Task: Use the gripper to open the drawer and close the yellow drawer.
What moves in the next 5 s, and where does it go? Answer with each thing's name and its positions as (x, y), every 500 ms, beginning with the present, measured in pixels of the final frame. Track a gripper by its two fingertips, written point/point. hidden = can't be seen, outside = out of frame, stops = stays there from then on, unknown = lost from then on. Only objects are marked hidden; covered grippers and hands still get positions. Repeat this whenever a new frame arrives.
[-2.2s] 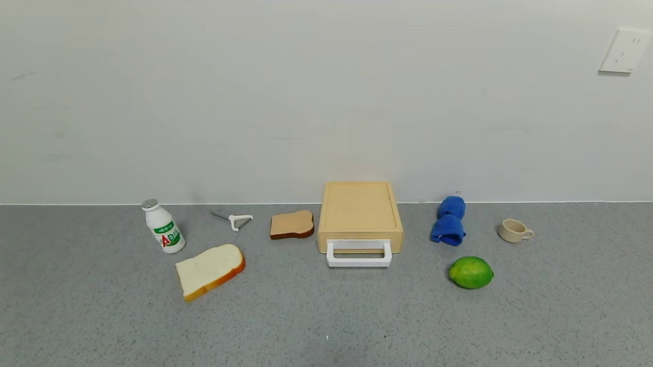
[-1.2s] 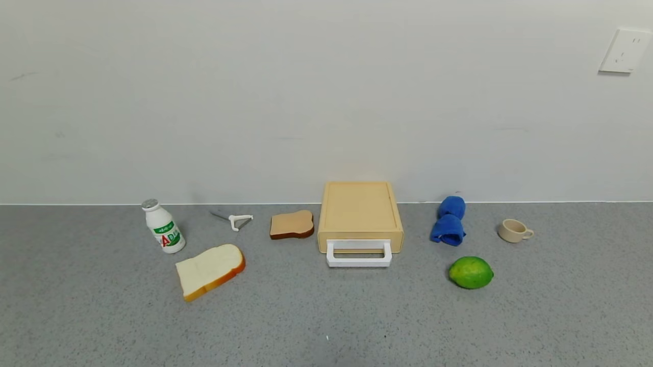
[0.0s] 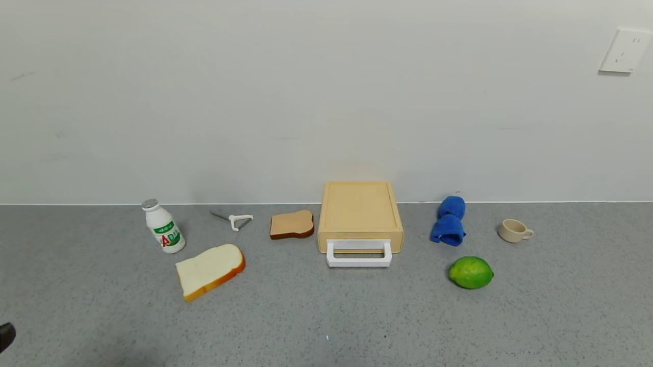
robot's left gripper: outside/(32, 326) (71, 243)/(140, 238) (178, 223)/(236, 218) (231, 222)/(286, 217) (273, 226)/(325, 223) (315, 230)/(341, 228) (342, 233)/(344, 233) (349, 242)/(351, 242) (346, 250)/(348, 250) (343, 252)/(346, 252) (343, 257)/(345, 257)

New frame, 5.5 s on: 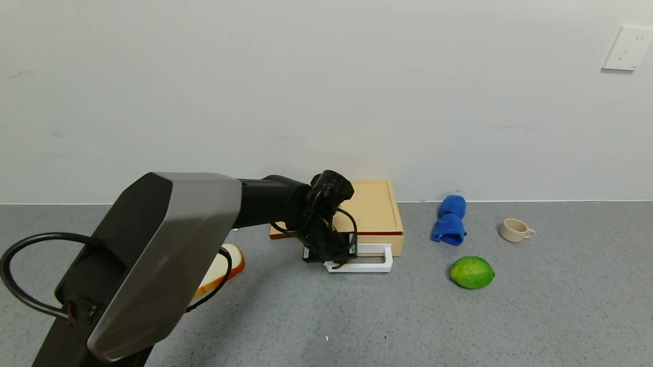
yellow drawer with white handle: (360, 228) (361, 233) (361, 243) (362, 254) (363, 266) (363, 275) (362, 282) stops
robot's left gripper: (342, 263)/(345, 263) (341, 270)/(344, 270) (342, 285)/(344, 285) (343, 301)/(345, 301) (342, 318)/(345, 317) (339, 327)/(341, 327) (334, 336)/(337, 336) (337, 338)/(340, 338) (326, 307)/(329, 307) (284, 255)/(287, 255) (263, 221)/(265, 221)

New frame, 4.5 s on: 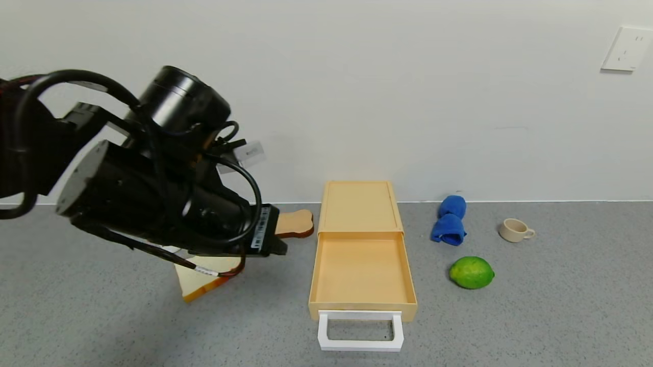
robot's left gripper: (281, 253)/(284, 253) (263, 220)/(265, 220) (262, 227)/(264, 227) (263, 230)/(265, 230) (284, 234)/(287, 234) (313, 249)/(316, 249) (338, 291)/(341, 291) (348, 318)/(352, 318) (352, 329)/(355, 329) stops

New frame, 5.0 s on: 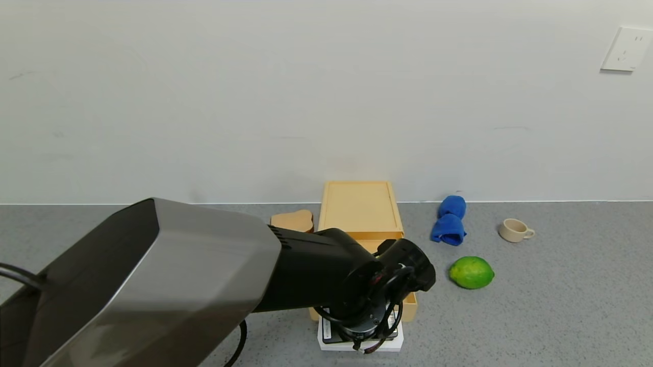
yellow drawer with white handle: (362, 284) (362, 282) (362, 277) (361, 270) (362, 259) (361, 247) (361, 235) (360, 229) stops
robot's left gripper: (356, 330)/(359, 329) (359, 320)/(362, 320) (357, 311)/(360, 310) (359, 300)/(361, 300) (359, 286)/(362, 286) (356, 270)/(358, 270) (354, 255)/(356, 255) (353, 245)/(355, 245) (352, 244)/(354, 244) (346, 227)/(349, 227) (317, 211)/(320, 211)

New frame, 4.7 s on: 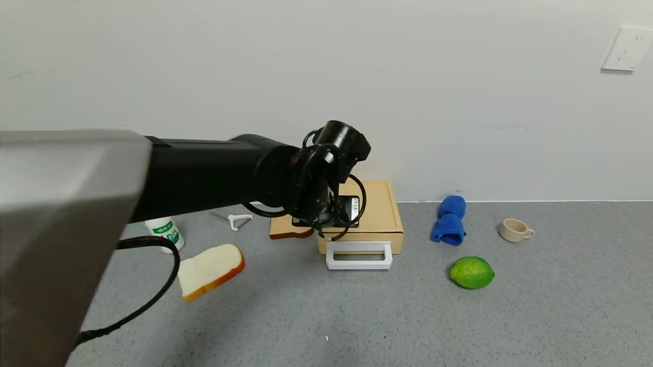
robot's left gripper: (334, 220)/(336, 220) (307, 215)/(309, 215) (280, 204)/(282, 204) (256, 208)/(263, 209) (242, 206)/(271, 211) (221, 199)/(260, 207) (154, 208)/(207, 223) (26, 230)/(101, 244) outside outside outside

